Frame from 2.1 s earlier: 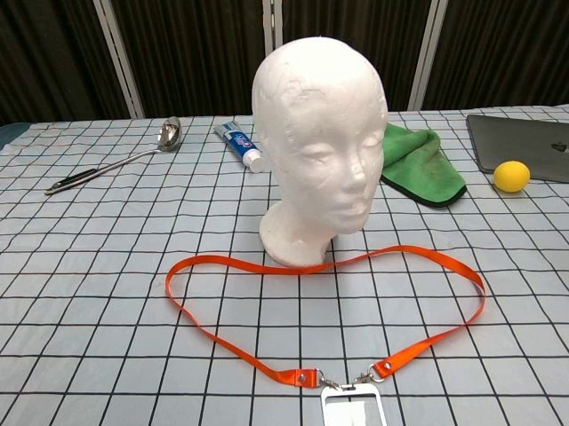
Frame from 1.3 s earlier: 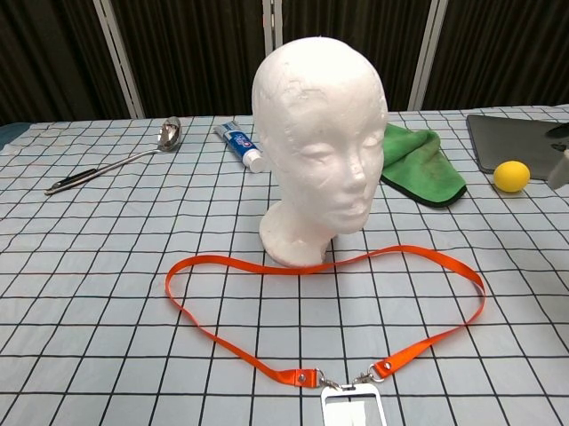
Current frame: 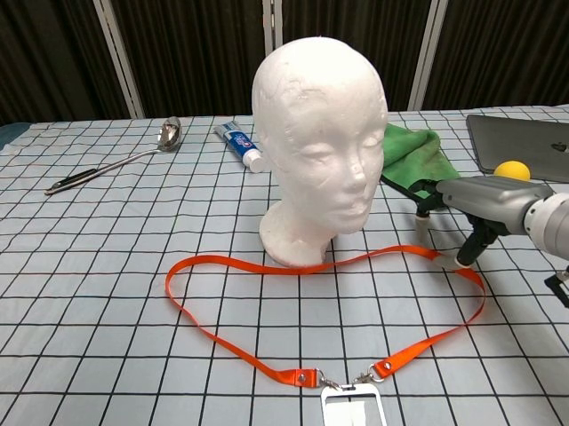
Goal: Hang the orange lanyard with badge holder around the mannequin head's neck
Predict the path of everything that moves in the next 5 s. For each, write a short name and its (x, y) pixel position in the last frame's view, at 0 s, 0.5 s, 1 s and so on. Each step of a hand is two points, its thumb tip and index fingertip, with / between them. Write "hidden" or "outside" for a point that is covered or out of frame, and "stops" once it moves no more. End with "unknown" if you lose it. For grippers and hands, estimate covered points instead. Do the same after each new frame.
orange lanyard with badge holder: (331, 323) (332, 324) (334, 326) (336, 325) (337, 325) (337, 325) (336, 326) (337, 328) (339, 331) (343, 334) (343, 314)
left robot hand: outside outside outside (0, 236)/(32, 185) (108, 232)/(129, 204) (180, 249)/(192, 234) (196, 266)/(204, 256) (199, 269)/(204, 264) (201, 269)/(205, 264) (195, 258)/(200, 253) (180, 211)/(185, 207)
right robot hand: (436, 259)/(421, 243) (436, 268)/(428, 251) (437, 266)/(433, 258) (443, 258)/(439, 252) (447, 256)/(443, 249) (448, 256)/(444, 250) (449, 255)/(444, 249) (453, 257)/(449, 252) (461, 262)/(456, 257) (480, 271)/(475, 267) (495, 236)/(489, 232)

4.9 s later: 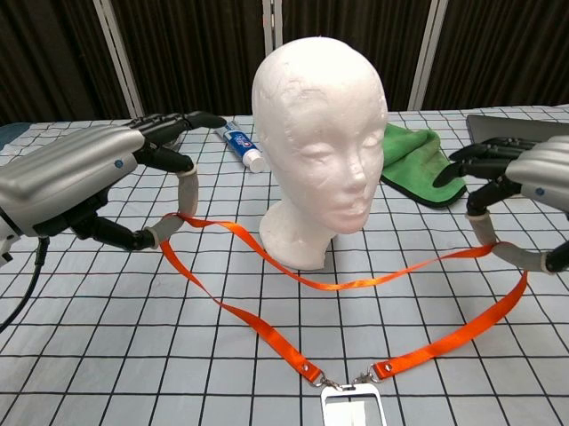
orange lanyard with badge holder: (344, 319) (339, 275) (333, 206) (322, 154) (315, 130) (309, 118) (306, 115) (307, 234) stops
left robot hand: (181, 219)/(187, 216) (171, 157)/(176, 153) (180, 126)/(185, 121) (180, 71)/(185, 65) (172, 51)/(177, 45) (170, 45)/(174, 39) (164, 63)/(166, 56) (184, 80)/(164, 4) (130, 75)/(116, 0) (47, 116)/(56, 2) outside
right robot hand: (495, 248)/(489, 245) (492, 153)/(485, 149) (469, 59)/(463, 52) (445, 0)/(440, 0) (433, 0)/(427, 0) (419, 0)/(414, 0) (412, 0)/(407, 0) outside outside outside outside

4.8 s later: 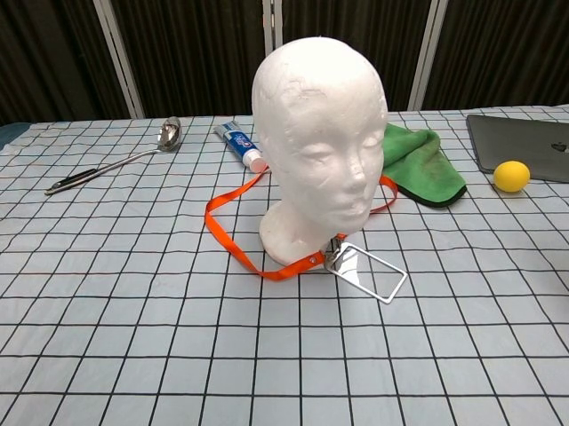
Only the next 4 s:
orange lanyard with badge holder: (307, 234) (307, 234) (307, 234) (307, 234) (309, 240) (318, 251) (331, 268) (341, 279) (342, 281)
right robot hand: outside (499, 262)/(407, 246) (432, 275)/(351, 263) (419, 286)/(350, 276) (436, 302)/(365, 292) (465, 329)/(384, 320) (503, 372)/(406, 361) (532, 384)/(422, 370) (563, 279)/(494, 244)

